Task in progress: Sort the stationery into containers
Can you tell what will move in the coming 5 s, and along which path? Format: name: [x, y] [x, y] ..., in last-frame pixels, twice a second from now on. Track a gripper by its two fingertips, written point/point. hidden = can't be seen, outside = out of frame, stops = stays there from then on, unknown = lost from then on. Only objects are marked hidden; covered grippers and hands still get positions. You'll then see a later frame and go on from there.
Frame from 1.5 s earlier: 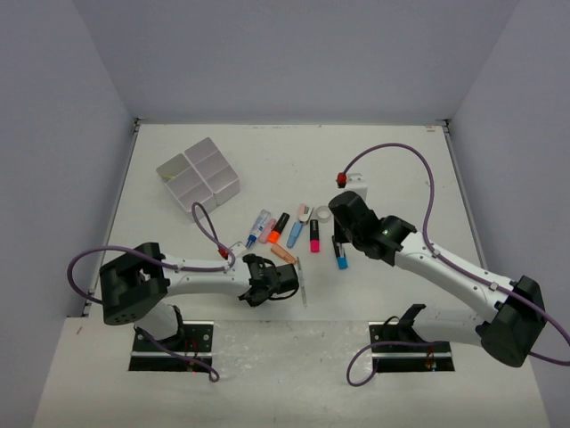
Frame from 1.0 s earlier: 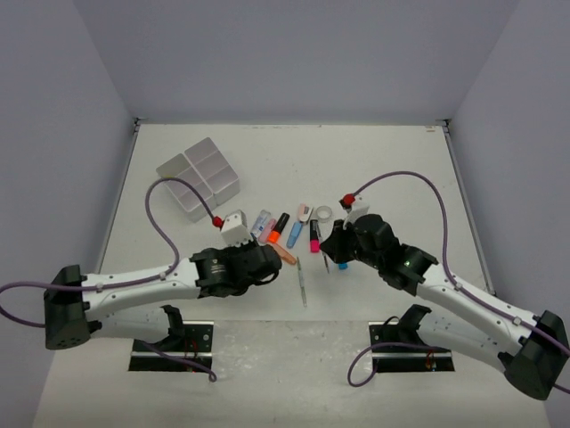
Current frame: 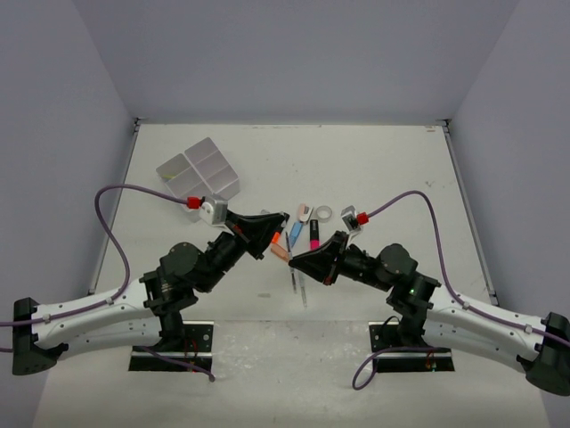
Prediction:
thin dark blue pen: [290, 262] [290, 261] [290, 260] [290, 258] [291, 250] [291, 239] [289, 236] [288, 238] [286, 239] [285, 232] [280, 225]
clear pen cap: [284, 220] [284, 221] [284, 221] [284, 221] [287, 218] [285, 211] [282, 209] [282, 211] [282, 212] [276, 206] [271, 199]
clear pen cap: [264, 295] [263, 303] [262, 311] [261, 318] stops
robot's left gripper: [282, 214]/[282, 214] [285, 217]/[285, 217] [282, 216]/[282, 216] [282, 218]/[283, 218] [285, 220]/[285, 220] [288, 212]/[289, 212] [293, 219]/[293, 219] [288, 213]/[300, 224] [282, 201]/[289, 206] [290, 206]/[291, 206] [282, 199]/[283, 199]
robot's right gripper: [290, 260]/[290, 260] [290, 258]/[290, 257] [289, 258]/[290, 257] [289, 257]/[289, 256] [290, 251]/[291, 251] [293, 239]/[294, 238] [287, 237]/[289, 233] [278, 242]/[279, 241] [277, 245]/[277, 243] [279, 240]/[279, 239] [275, 229]/[276, 228]

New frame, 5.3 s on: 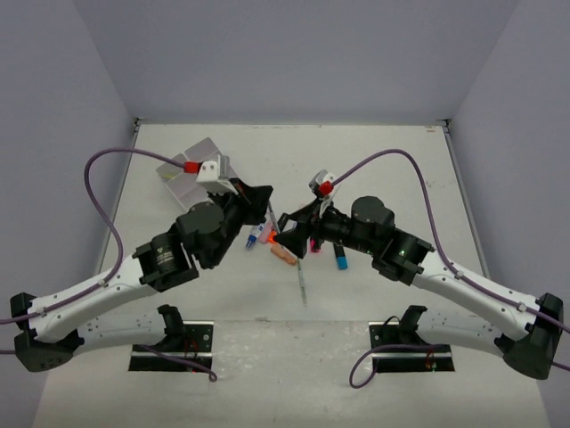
thin green pen: [301, 281] [301, 281] [301, 281] [301, 281] [301, 281] [301, 281] [301, 281] [303, 280] [318, 271] [333, 262] [338, 261]
robot's left gripper: [268, 185]/[269, 185] [170, 136]/[170, 136] [133, 126]/[133, 125] [138, 135]/[138, 134] [137, 151]/[152, 136] [129, 123]/[152, 93] [169, 221]/[199, 204] [171, 230]/[201, 215] [231, 267]/[262, 258] [242, 317]/[261, 307] [250, 320]/[266, 312]
robot's right gripper: [274, 235]/[288, 216] [310, 215]/[336, 197] [309, 220]/[335, 203] [309, 220]/[335, 203] [309, 220]/[335, 203] [285, 224]/[310, 217] [300, 268]/[309, 266] [302, 276]/[305, 276] [321, 265]/[321, 265] [335, 253]/[335, 253] [337, 254]/[338, 254]

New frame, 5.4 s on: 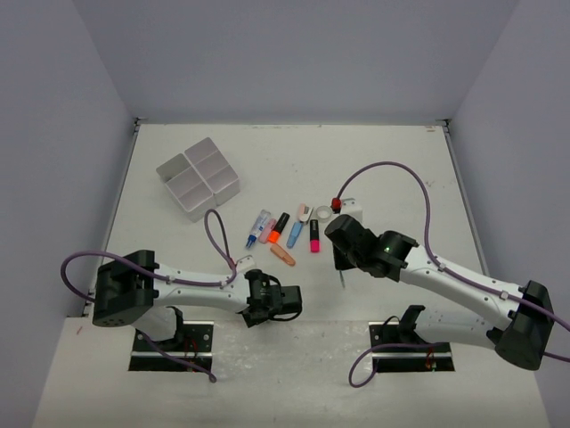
thin green pen: [339, 264] [339, 265] [339, 266] [330, 267] [310, 276] [298, 280] [303, 271] [304, 268] [305, 266] [305, 265] [304, 260]
clear pen cap: hidden hidden hidden hidden hidden [286, 223] [300, 230] stops
robot's left gripper: [255, 316]/[268, 310] [256, 317]/[267, 311] [261, 313]/[263, 312] [265, 298]/[266, 297] [280, 255]/[281, 255] [290, 225]/[291, 225] [302, 232]/[303, 232] stops
robot's right gripper: [338, 256]/[338, 256] [337, 257]/[337, 257] [337, 257]/[338, 257] [330, 259]/[330, 259] [305, 278]/[305, 278] [295, 274]/[296, 274] [301, 266]/[301, 265] [303, 263]/[303, 263] [304, 262]/[304, 262] [305, 260]/[305, 260] [302, 256]/[302, 256]

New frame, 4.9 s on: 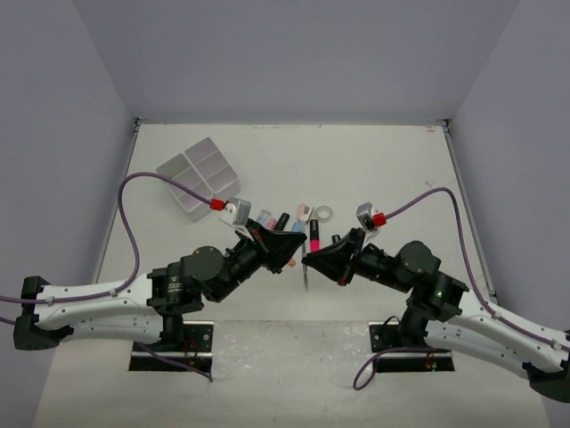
thin green pen: [305, 260] [304, 257] [308, 254] [309, 253] [306, 244] [301, 243] [301, 246] [303, 247] [303, 247] [298, 243] [296, 241]
clear pen cap: [304, 231] [304, 230] [305, 229] [306, 228] [303, 219] [299, 218] [298, 220] [300, 221] [300, 221] [295, 217] [289, 215]
robot's left gripper: [304, 233]/[305, 233] [303, 235]/[304, 235] [308, 233]/[309, 233] [308, 236]/[309, 236] [295, 227]/[309, 237] [287, 211]/[304, 223] [290, 208]/[306, 219] [298, 211]/[309, 220] [307, 218]/[308, 219] [302, 215]/[303, 215] [297, 213]/[298, 213]
robot's right gripper: [303, 257]/[303, 257] [303, 255]/[303, 254] [308, 248]/[308, 248] [308, 249]/[308, 248] [305, 240]/[305, 240] [300, 240]/[301, 240] [300, 244]/[300, 244] [301, 245]/[301, 244] [302, 246]/[302, 246] [295, 237]/[295, 237] [293, 232]/[293, 231]

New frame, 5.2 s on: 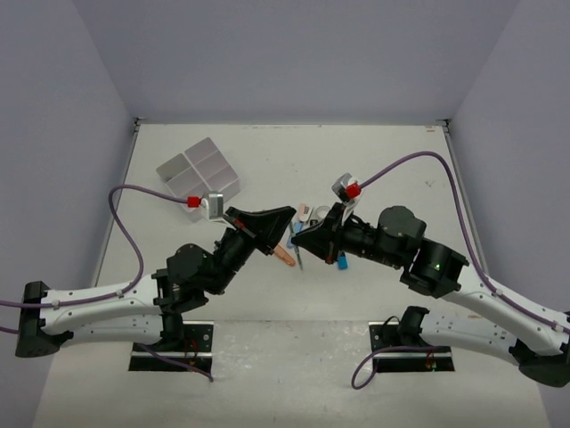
thin green pen: [295, 240] [294, 229] [283, 222] hidden hidden hidden hidden hidden hidden hidden hidden
clear pen cap: [288, 215] [286, 204] [276, 198] hidden hidden hidden hidden hidden hidden hidden hidden
black highlighter with blue cap: [339, 252] [339, 252] [339, 252] [339, 252] [339, 252] [339, 252] [339, 252] [339, 252] [337, 252] [315, 246] [305, 223]
robot's left gripper: [298, 214]/[298, 214] [294, 220]/[297, 221] [286, 214]/[288, 214] [175, 148]/[176, 147] [153, 137]/[154, 136] [157, 147]/[158, 146] [153, 162]/[169, 146] [172, 175]/[197, 155] [184, 201]/[213, 190] [255, 218]/[279, 218] [293, 218]/[306, 220]
robot's right gripper: [294, 233]/[294, 232] [294, 225]/[294, 225] [287, 232]/[293, 219] [319, 220]/[346, 205] [314, 225]/[340, 209] [313, 225]/[339, 210] [315, 219]/[342, 207] [329, 234]/[352, 232] [336, 254]/[346, 253] [319, 251]/[326, 248] [303, 234]/[310, 230]

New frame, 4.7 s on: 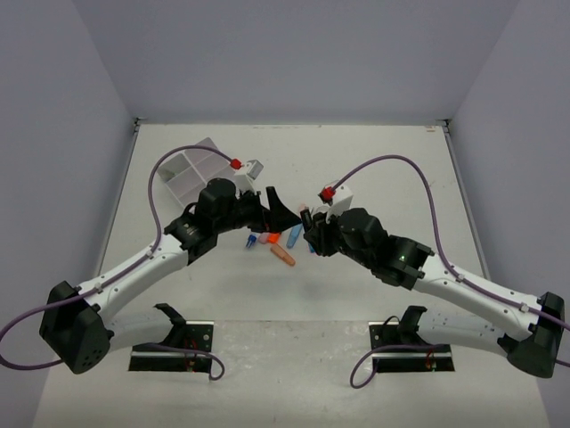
black highlighter with blue cap: [309, 231] [301, 216] [297, 209] hidden hidden hidden [198, 158] stops
black highlighter with pink cap: hidden hidden [314, 235] [314, 235] [314, 235] hidden [314, 235] hidden hidden [307, 210] [306, 204]
robot's left gripper: [281, 218]/[300, 220] [304, 218]/[305, 218] [250, 149]/[252, 149] [190, 133]/[191, 132] [186, 136]/[195, 132] [182, 130]/[211, 114] [202, 182]/[232, 173] [213, 191]/[242, 185] [286, 209]/[304, 209] [304, 206]/[307, 206] [261, 133]/[263, 133]
robot's right gripper: [306, 234]/[313, 230] [302, 235]/[309, 231] [318, 216]/[350, 210] [324, 218]/[357, 214] [318, 222]/[350, 217] [310, 244]/[329, 241] [308, 241]/[324, 238] [316, 247]/[323, 246] [305, 236]/[312, 232] [306, 228]/[313, 224] [317, 218]/[350, 211]

